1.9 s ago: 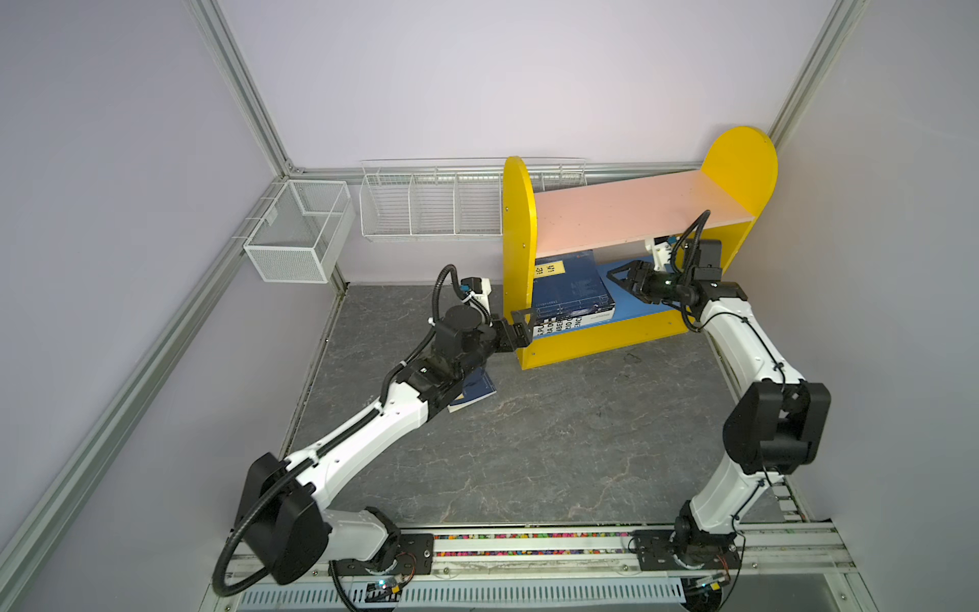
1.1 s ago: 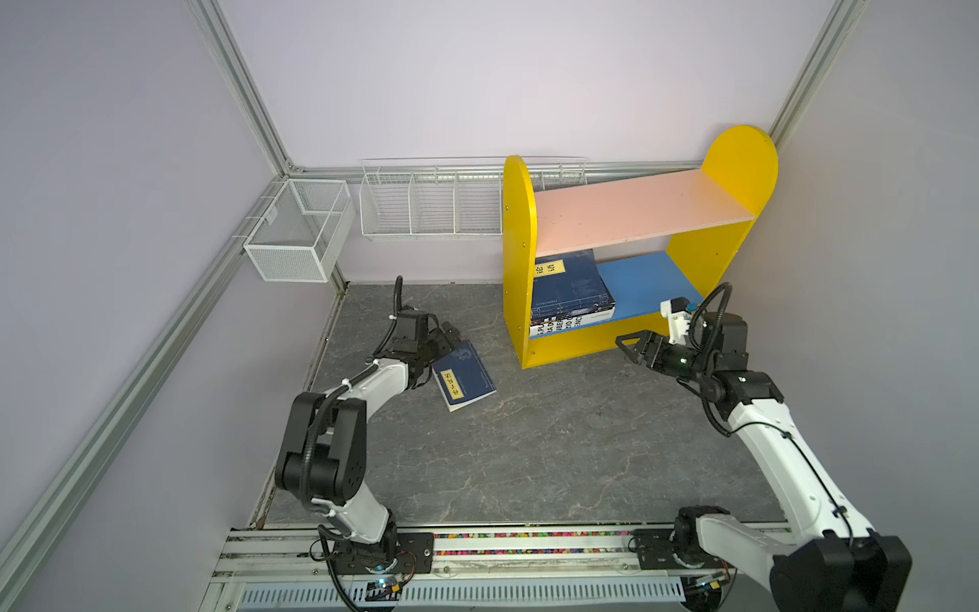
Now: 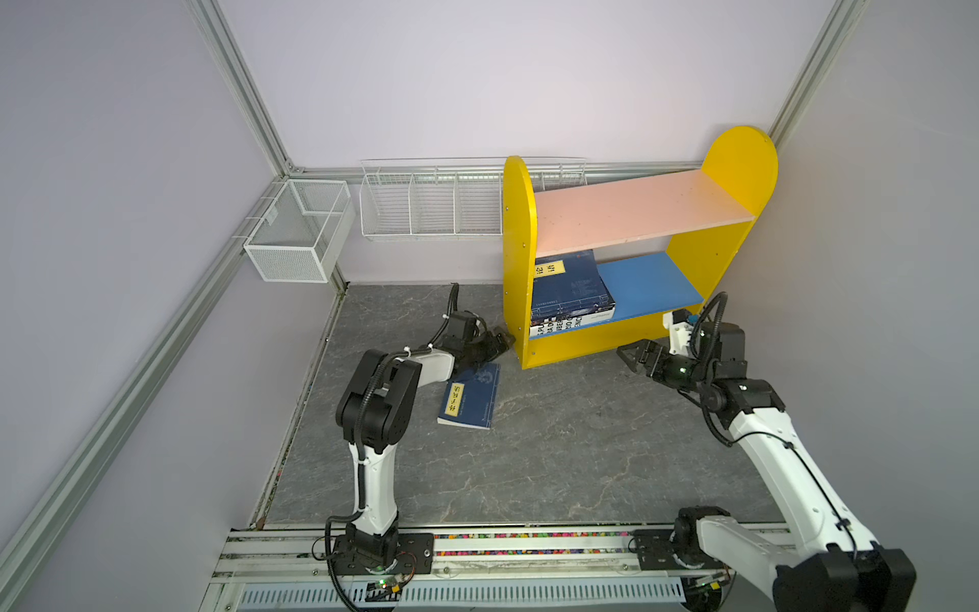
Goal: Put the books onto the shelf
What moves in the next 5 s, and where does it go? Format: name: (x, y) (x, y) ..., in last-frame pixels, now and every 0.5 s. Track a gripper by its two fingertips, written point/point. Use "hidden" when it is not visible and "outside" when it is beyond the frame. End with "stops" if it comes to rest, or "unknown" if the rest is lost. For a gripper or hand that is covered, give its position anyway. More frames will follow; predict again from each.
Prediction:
blue book with yellow label: (470, 395) (462, 413) (462, 413) (462, 412) (464, 412) (488, 415) (537, 411) (545, 409) (546, 398) (555, 384) (558, 376)
robot's left gripper: (492, 357)/(515, 341) (493, 373)/(506, 350) (426, 400)/(450, 372) (418, 455)/(442, 423) (429, 441)/(452, 410) (450, 417)/(476, 393) (496, 408)/(522, 389) (508, 417)/(535, 402) (513, 406)/(539, 390) (528, 406)/(551, 390) (523, 408)/(545, 391)
robot's right gripper: (618, 350)/(641, 360) (607, 365)/(631, 375) (539, 393)/(566, 387) (486, 387)/(515, 375) (474, 398)/(494, 388) (507, 431)/(527, 422) (560, 405)/(588, 404) (565, 412)/(587, 417) (574, 393)/(588, 399) (560, 384)/(571, 390) (565, 383)/(567, 385)

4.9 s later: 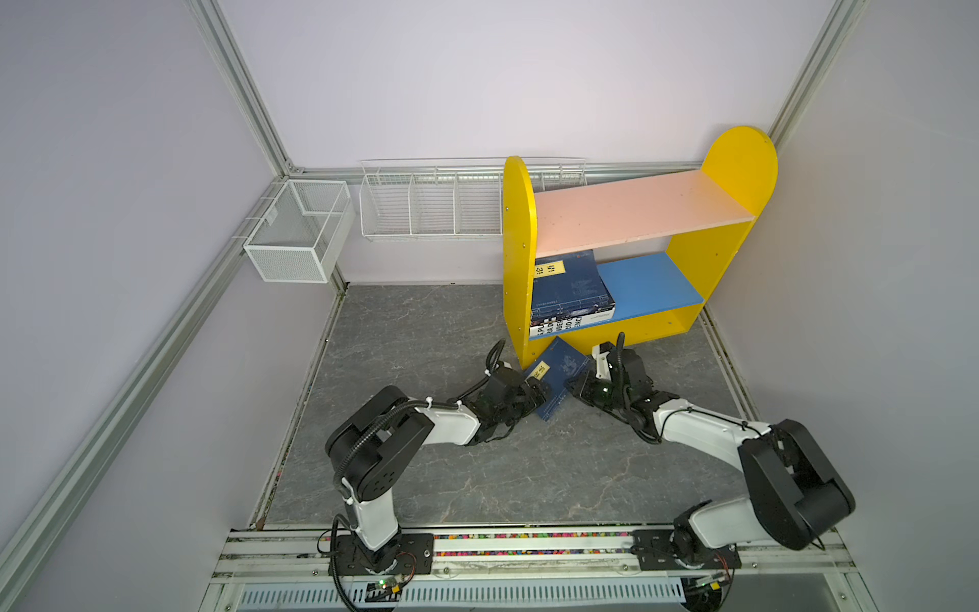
blue book with yellow label: (555, 378) (569, 369) (592, 353) (601, 336) (606, 323) (600, 316) (599, 314) (604, 285) (585, 273) (572, 275) (569, 277)
robot's left gripper: (528, 405)/(549, 389) (526, 406)/(548, 389) (560, 380)/(572, 363) (579, 356)/(584, 343) (582, 336)/(583, 335) (576, 329)/(577, 327) (572, 326)/(573, 325) (522, 296)/(533, 288) (483, 304)/(509, 294) (475, 319)/(504, 308) (474, 323)/(503, 312)
robot's right gripper: (565, 382)/(567, 384) (579, 374)/(580, 375) (604, 362)/(605, 364) (616, 348)/(616, 350) (622, 334)/(624, 345) (638, 325)/(638, 332) (634, 329)/(634, 331) (637, 295)/(637, 297) (618, 273)/(618, 275) (596, 276)/(597, 278) (593, 274)/(594, 276)

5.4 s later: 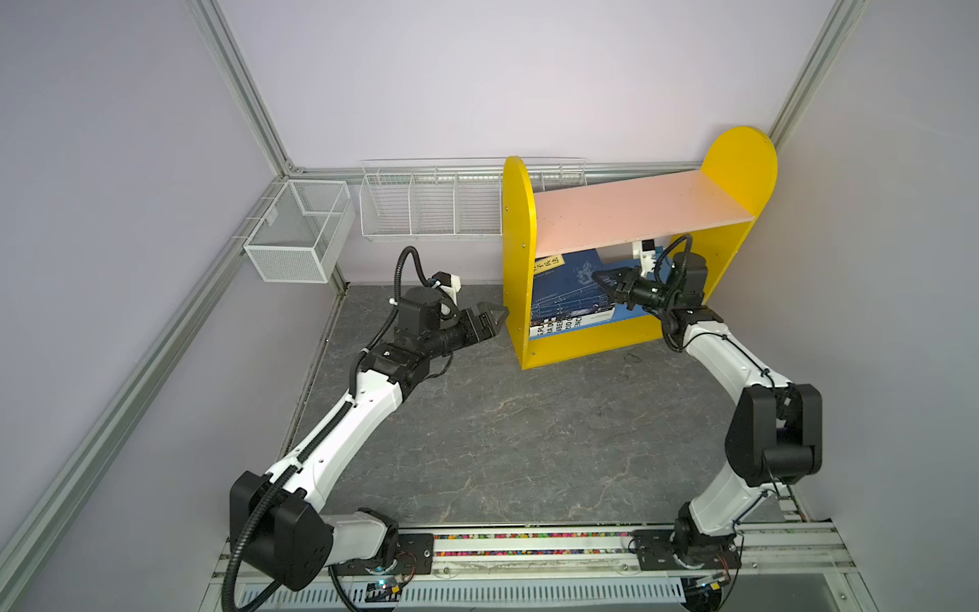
robot's left gripper: (478, 323)/(506, 311) (500, 312)/(532, 301) (511, 310)/(544, 300) (511, 312)/(544, 299) (511, 313)/(544, 300) (513, 301)/(547, 291) (466, 314)/(507, 315) (384, 367)/(427, 358) (352, 380)/(394, 363) (360, 375)/(400, 362) (357, 366)/(396, 353)
robot's right gripper: (592, 275)/(593, 277) (591, 278)/(592, 280) (591, 281)/(592, 283) (590, 281)/(594, 286) (599, 281)/(604, 285) (600, 276)/(609, 282) (617, 282)/(639, 294) (656, 349)/(690, 361) (688, 384)/(725, 405) (692, 387)/(729, 408) (685, 380)/(721, 399)

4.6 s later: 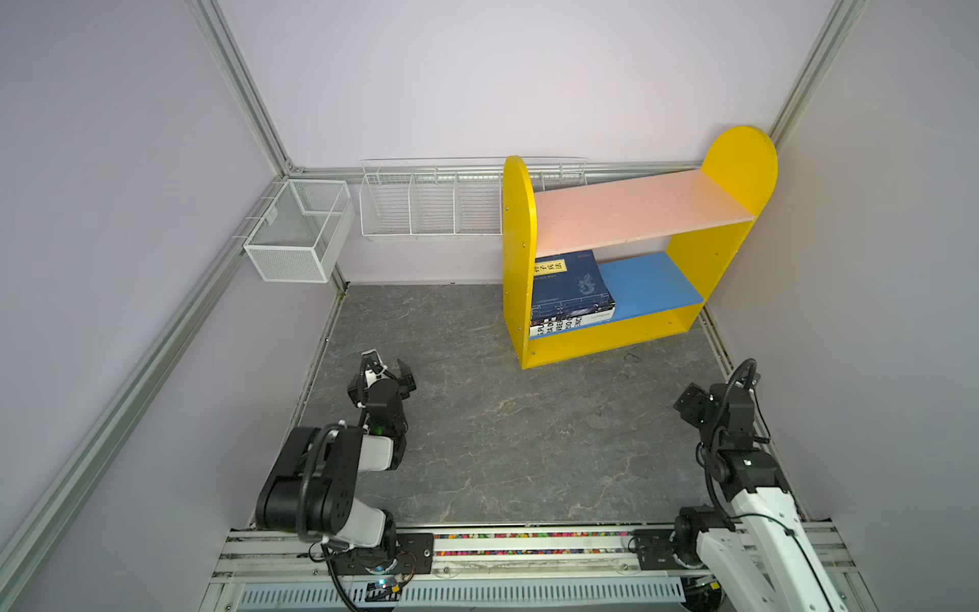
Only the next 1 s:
robot's right gripper: (691, 387)/(728, 409) (682, 378)/(719, 395) (662, 366)/(696, 376)

